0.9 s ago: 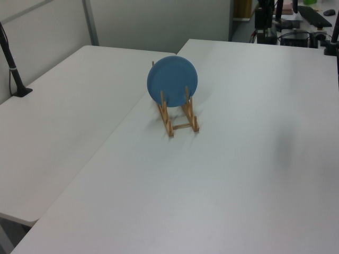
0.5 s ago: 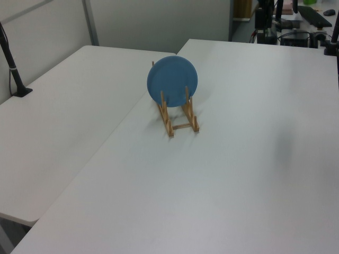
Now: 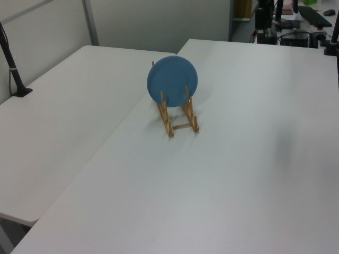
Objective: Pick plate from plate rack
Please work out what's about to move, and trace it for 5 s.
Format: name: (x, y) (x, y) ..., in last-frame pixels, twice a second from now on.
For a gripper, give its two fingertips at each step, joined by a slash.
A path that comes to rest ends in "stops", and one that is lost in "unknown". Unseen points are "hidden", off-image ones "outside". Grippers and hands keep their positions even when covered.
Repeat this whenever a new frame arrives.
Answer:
blue plate: (172, 81) (172, 81) (172, 81) (172, 81) (172, 81) (172, 81) (172, 81) (170, 77) (169, 63) (175, 64) (216, 86)
gripper: (268, 28)/(262, 40) (265, 31)/(259, 43) (238, 41)/(233, 53) (212, 52)/(204, 65) (197, 64)/(191, 71) (193, 62)/(188, 67) (192, 62)/(188, 66) (190, 63)/(189, 63) (190, 47)/(189, 48) (197, 52)/(196, 52) (225, 70)/(225, 70)

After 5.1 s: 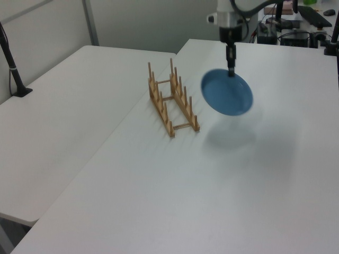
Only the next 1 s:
blue plate: (227, 92) (251, 120) (258, 122)
gripper: (232, 75)/(232, 76) (247, 105)/(247, 105) (252, 104)/(255, 107)

